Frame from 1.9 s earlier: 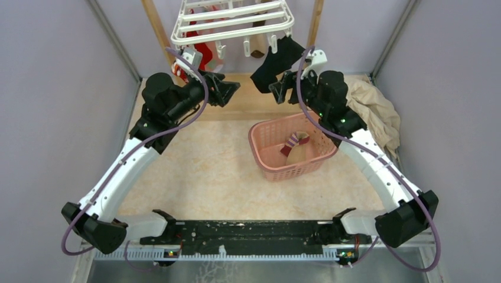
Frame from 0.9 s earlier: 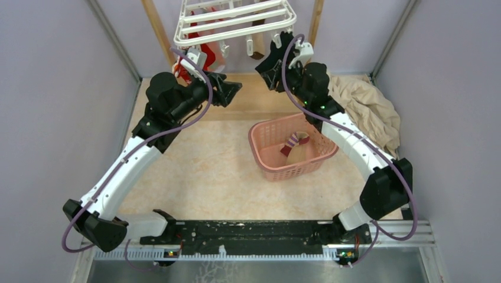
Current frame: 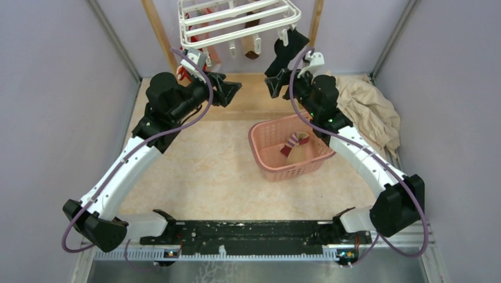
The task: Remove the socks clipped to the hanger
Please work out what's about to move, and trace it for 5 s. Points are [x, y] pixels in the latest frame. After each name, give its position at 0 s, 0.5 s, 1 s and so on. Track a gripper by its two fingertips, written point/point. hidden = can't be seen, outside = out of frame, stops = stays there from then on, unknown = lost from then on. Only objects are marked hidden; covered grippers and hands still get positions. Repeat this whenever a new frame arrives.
black sock: [280, 58] [279, 57] [279, 57] [278, 63] [276, 70] [273, 73] [275, 75] [276, 76] [276, 77] [274, 79] [272, 80]
black sock: [295, 43] [296, 43] [296, 43] [293, 49] [289, 54] [288, 60] [286, 59] [288, 55] [290, 57] [288, 57] [285, 58]
beige and brown sock: [251, 36] [253, 37] [254, 37] [256, 36] [257, 34] [263, 28] [259, 27] [250, 27] stops
robot's left gripper: [226, 75]/[241, 84] [226, 76]/[241, 84] [226, 77]/[241, 85] [235, 81]/[249, 90] [254, 63]/[268, 72] [262, 53]/[275, 63] [262, 46]/[273, 55] [264, 50]/[274, 57] [266, 60]/[278, 66] [265, 57]/[277, 62] [267, 53]/[280, 58]
robot's right gripper: [267, 78]/[285, 75] [254, 75]/[276, 71] [264, 65]/[279, 66] [268, 71]/[269, 71] [264, 87]/[265, 87] [263, 93]/[264, 93] [263, 95]/[264, 95] [263, 96]/[264, 96] [264, 99]/[265, 98] [261, 100]/[262, 100] [258, 103]/[259, 103]

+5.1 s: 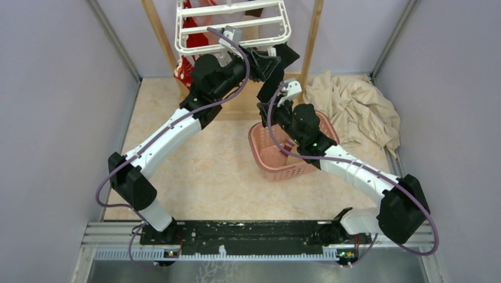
black sock: [272, 81] [268, 89] [265, 98] [265, 109] [271, 118] [275, 125] [279, 131] [280, 141] [275, 153] stops
black sock: [285, 58] [287, 58] [288, 58] [284, 58] [276, 63] [271, 68] [263, 75] [266, 78] [263, 77] [268, 70] [273, 63]
white clip hanger: [232, 21] [232, 21] [233, 21] [232, 21] [227, 19] [224, 19] [222, 21] [221, 22] [221, 23] [222, 19] [224, 17]
red patterned sock: [184, 72] [185, 72] [186, 73] [184, 71] [176, 65] [172, 58] [177, 58] [175, 57] [172, 56] [172, 57] [174, 59]
beige and brown sock: [251, 28] [252, 28] [252, 28] [255, 27] [263, 26] [268, 26] [269, 33] [271, 35] [270, 36] [267, 34] [264, 35]
robot's left gripper: [268, 52]/[279, 57] [269, 51]/[278, 55] [271, 50]/[276, 52] [269, 48]/[273, 49] [257, 48]/[260, 49] [245, 54]/[249, 55] [237, 57]/[241, 59] [235, 60]/[239, 61] [229, 65]/[236, 66] [219, 74]/[229, 76] [213, 84]/[222, 86]
robot's right gripper: [258, 103]/[259, 103] [257, 104]/[257, 104] [255, 105]/[256, 105] [255, 111]/[256, 110] [265, 115]/[266, 115] [270, 122]/[270, 122] [275, 128]/[276, 128] [275, 138]/[278, 137] [270, 146]/[290, 141] [272, 144]/[293, 140] [270, 114]/[292, 110]

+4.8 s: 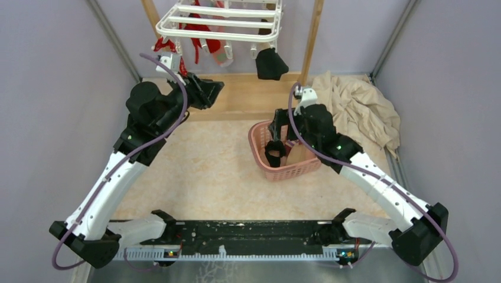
black sock: [271, 65] [277, 59] [284, 54] [283, 50] [287, 49] [291, 49] [290, 49] [286, 50] stops
white clip hanger: [223, 16] [226, 17] [228, 17] stops
red patterned sock: [172, 57] [179, 63] [186, 69] [191, 72] [199, 75] [197, 75] [191, 74] stops
beige and brown sock: [265, 34] [263, 38] [261, 43] [262, 38] [257, 38] [262, 43] [257, 42] [257, 42] [260, 43] stops
robot's left gripper: [213, 80]/[223, 82] [208, 96]/[218, 98] [205, 105]/[226, 109] [207, 106]/[227, 110] [210, 108]/[230, 112] [215, 114]/[235, 120] [212, 114]/[231, 120] [215, 124]/[233, 127] [232, 116]/[252, 118] [271, 122]/[294, 129] [271, 124]/[295, 130]
robot's right gripper: [270, 125]/[292, 121] [278, 95]/[298, 94] [291, 68]/[307, 65] [286, 63]/[301, 61] [289, 76]/[303, 75] [287, 107]/[302, 109] [274, 129]/[290, 133] [289, 149]/[305, 147] [283, 151]/[300, 151] [284, 154]/[301, 152] [285, 158]/[302, 154]

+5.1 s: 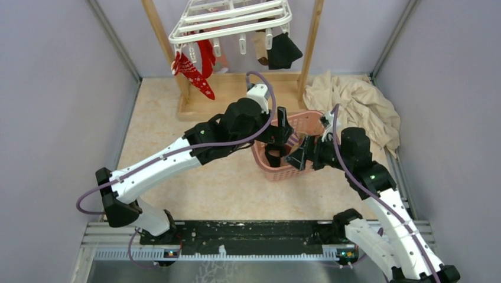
black sock: [284, 52] [284, 55] [284, 53] [280, 55] [284, 55] [281, 56] [282, 54] [280, 55] [276, 57] [267, 65] [256, 77]
red patterned sock: [193, 74] [184, 70] [190, 73] [185, 69] [181, 65] [180, 64] [180, 64] [180, 64] [179, 63] [174, 58] [169, 51]
beige and brown sock: [261, 43] [260, 46] [264, 45] [261, 46] [264, 45] [262, 46] [264, 45] [264, 45] [266, 43] [270, 43] [273, 45]
robot's left gripper: [269, 124]/[293, 130] [261, 121]/[284, 127] [256, 113]/[279, 119] [236, 108]/[259, 116] [227, 104]/[250, 111] [228, 102]/[250, 109] [230, 105]/[252, 111] [232, 105]/[254, 111] [232, 106]/[253, 113] [228, 106]/[250, 112] [229, 100]/[251, 104]
robot's right gripper: [285, 158]/[301, 155] [286, 160]/[304, 157] [289, 150]/[308, 149] [288, 140]/[307, 141] [280, 106]/[300, 107] [285, 86]/[302, 86] [293, 62]/[304, 59] [292, 57]/[298, 49] [274, 64]/[276, 61] [262, 73]/[263, 73] [254, 83]/[254, 83]

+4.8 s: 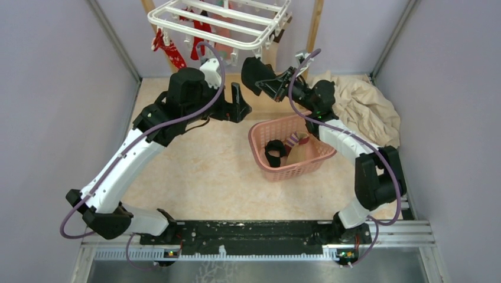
black sock: [258, 76] [252, 80] [245, 83] [243, 85] [245, 85] [244, 85] [245, 85] [244, 85] [243, 90] [241, 103] [253, 106]
red patterned sock: [169, 52] [170, 50] [170, 48] [172, 47] [175, 48] [175, 48] [175, 48] [175, 48] [175, 48] [172, 46] [169, 40]
robot's left gripper: [228, 103]/[251, 108] [226, 92]/[249, 95] [223, 80]/[246, 79] [229, 73]/[251, 72] [233, 69]/[256, 70] [234, 63]/[255, 65] [241, 61]/[259, 63] [242, 57]/[256, 58] [245, 56]/[253, 57] [246, 55]/[251, 55] [237, 57]/[242, 57]
robot's right gripper: [256, 82]/[256, 81] [244, 90]/[245, 90] [239, 95]/[239, 95] [238, 97]/[239, 97] [238, 99]/[239, 98] [239, 99]/[240, 99] [239, 100]/[239, 100] [239, 101]/[239, 100] [238, 102]/[239, 101] [238, 106]/[238, 106] [256, 113]/[256, 112]

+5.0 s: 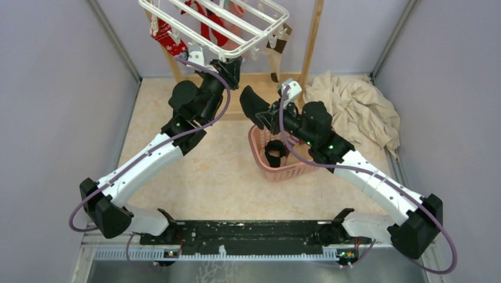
black sock: [254, 106] [273, 115] [286, 128] [287, 153] stops
white clip hanger: [214, 18] [212, 19] [212, 19] [213, 19] [214, 18] [231, 20] [223, 21] [238, 22] stops
red patterned sock: [168, 40] [167, 41] [167, 41] [168, 41] [168, 42] [185, 72] [168, 52] [203, 88] [204, 90] [203, 85] [204, 77]
beige and brown sock: [276, 52] [274, 55] [279, 57] [276, 52] [278, 55] [288, 44] [255, 41] [274, 44] [259, 43] [250, 41] [255, 37]
robot's left gripper: [236, 57]/[241, 57] [228, 61]/[233, 61] [226, 62]/[231, 62] [230, 63]/[235, 63] [232, 64]/[240, 64] [229, 71]/[244, 71] [212, 78]/[228, 79] [200, 82]/[218, 82] [172, 67]/[195, 64] [165, 69]/[189, 64] [165, 83]/[192, 77]
robot's right gripper: [257, 113]/[257, 112] [278, 124]/[279, 124] [293, 136]/[293, 136] [292, 140]/[298, 138] [287, 137]/[301, 134] [281, 103]/[297, 101] [279, 88]/[294, 86] [274, 83]/[288, 80] [278, 77]/[290, 73] [249, 80]/[259, 73] [229, 79]/[241, 69]

